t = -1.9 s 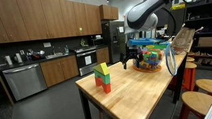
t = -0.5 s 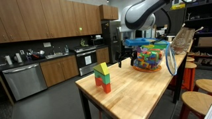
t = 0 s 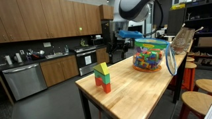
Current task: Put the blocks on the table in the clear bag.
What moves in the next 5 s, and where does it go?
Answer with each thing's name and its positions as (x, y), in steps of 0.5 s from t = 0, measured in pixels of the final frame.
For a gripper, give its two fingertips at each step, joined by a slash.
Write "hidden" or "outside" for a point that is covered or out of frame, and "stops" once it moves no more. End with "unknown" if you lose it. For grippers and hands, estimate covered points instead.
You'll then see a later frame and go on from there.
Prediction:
yellow triangular block: (101, 69) (101, 69) (101, 69) (101, 68) (102, 64) (105, 58) (113, 49) (121, 44) (130, 39) (140, 36) (147, 36)
gripper: (122, 59)/(111, 61) (113, 63)/(103, 65) (108, 67)/(100, 71) (105, 71)/(101, 73) (104, 67)/(101, 69) (108, 60)/(105, 62) (117, 52)/(113, 53) (125, 47)/(122, 48) (133, 42)/(129, 43) (141, 38)/(137, 39) (151, 37)/(147, 37)

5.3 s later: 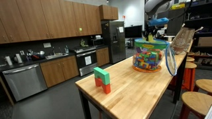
yellow triangular block: (148, 39) (146, 47) (144, 52) stops
gripper: (151, 40)/(147, 41) (150, 43)/(145, 44) (150, 46)/(146, 47) (149, 48)/(143, 49) (146, 44)/(137, 45) (144, 39)/(134, 40) (138, 39)/(128, 40) (131, 47)/(121, 48) (127, 55)/(118, 56) (123, 61)/(114, 64) (117, 65)/(107, 68)

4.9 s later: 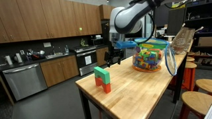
green arch block: (102, 75) (102, 75) (102, 75) (102, 75) (101, 71) (107, 61) (115, 53) (122, 47) (129, 41) (136, 35) (143, 34)
gripper: (119, 65)/(109, 67) (114, 68)/(104, 71) (111, 72)/(101, 75) (107, 74)/(102, 76) (107, 71)/(103, 72) (111, 62)/(108, 63) (119, 54)/(115, 55) (126, 47)/(122, 49) (133, 40)/(129, 41) (140, 35)/(136, 36) (146, 33)/(141, 33)

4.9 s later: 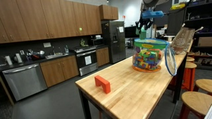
green arch block: (141, 33) (146, 35) (148, 38) (148, 42) (146, 50) stops
gripper: (144, 33)/(140, 34) (150, 34)/(145, 34) (152, 40)/(147, 40) (150, 43)/(146, 44) (147, 44)/(140, 45) (145, 41)/(136, 42) (141, 37)/(132, 38) (134, 43)/(125, 44) (134, 44)/(124, 45) stops

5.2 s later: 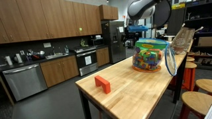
red arch block: (103, 84) (103, 84) (103, 84) (103, 84) (103, 84) (103, 84) (103, 84) (102, 78) (108, 62) (116, 49) (124, 40)
gripper: (134, 46)/(124, 47) (131, 53)/(122, 55) (127, 61)/(117, 63) (121, 69)/(112, 72) (116, 79)/(106, 83) (111, 82)/(101, 86) (109, 83)/(101, 86) (106, 78)/(103, 80) (110, 61)/(106, 63) (119, 46)/(115, 46) (127, 37)/(123, 38)

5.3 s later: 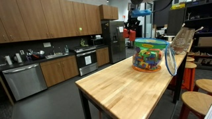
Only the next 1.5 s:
red arch block: (129, 34) (138, 32) (143, 34) (145, 36)
gripper: (133, 34)/(129, 34) (142, 30)/(138, 31) (147, 33)/(143, 34) (149, 37)/(145, 38)

